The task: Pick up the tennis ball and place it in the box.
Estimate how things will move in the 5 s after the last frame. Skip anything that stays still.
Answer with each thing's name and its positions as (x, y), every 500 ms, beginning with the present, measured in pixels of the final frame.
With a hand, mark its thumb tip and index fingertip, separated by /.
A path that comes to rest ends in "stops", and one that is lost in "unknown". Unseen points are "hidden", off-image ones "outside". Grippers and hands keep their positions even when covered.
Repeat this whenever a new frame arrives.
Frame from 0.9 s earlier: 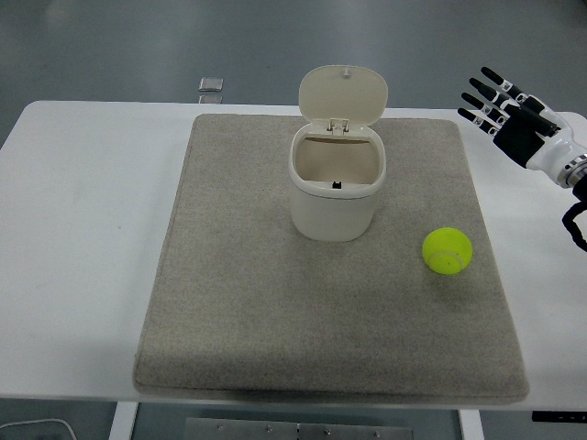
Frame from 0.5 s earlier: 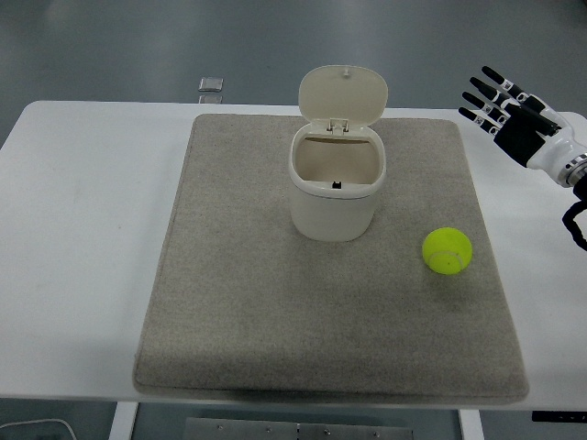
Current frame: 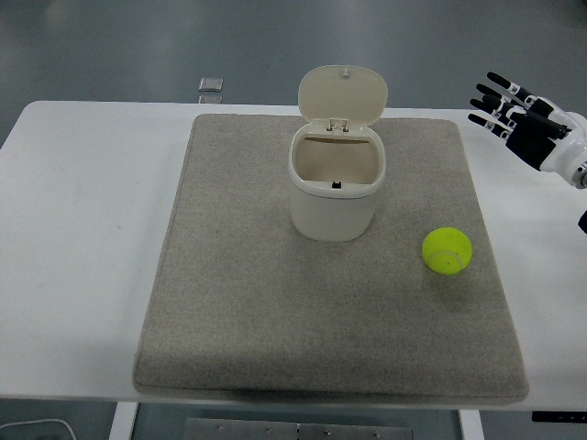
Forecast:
yellow tennis ball: (447, 250) (447, 250) (447, 250) (447, 250) (447, 250) (447, 250) (447, 250) (446, 253) (435, 219) (407, 160) (378, 143)
black and white robot hand: (512, 116)/(489, 75) (490, 113)/(492, 79) (496, 140)/(489, 92) (494, 204)/(469, 144) (479, 258)/(447, 197) (464, 272)/(434, 212) (454, 279)/(425, 220) (451, 278)/(425, 228) (440, 244)/(414, 197) (413, 187)/(384, 137) (382, 168)/(357, 118)

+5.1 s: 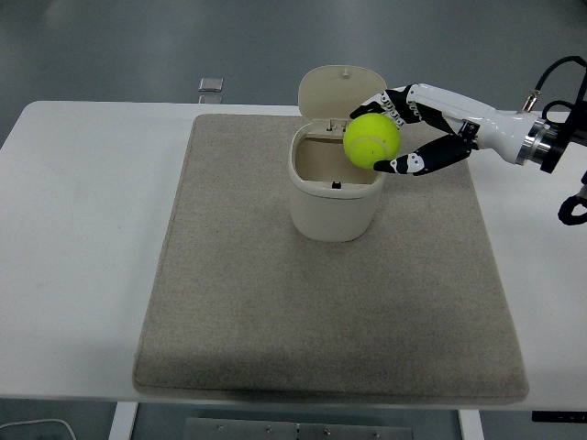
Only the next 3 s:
yellow tennis ball: (371, 141) (358, 148) (352, 161) (346, 182) stops
black and white robot hand: (374, 166)/(351, 115) (361, 172)/(337, 123) (364, 175)/(338, 118) (393, 172)/(369, 107) (437, 145)/(432, 92) (465, 119)/(461, 80) (488, 115)/(466, 79)

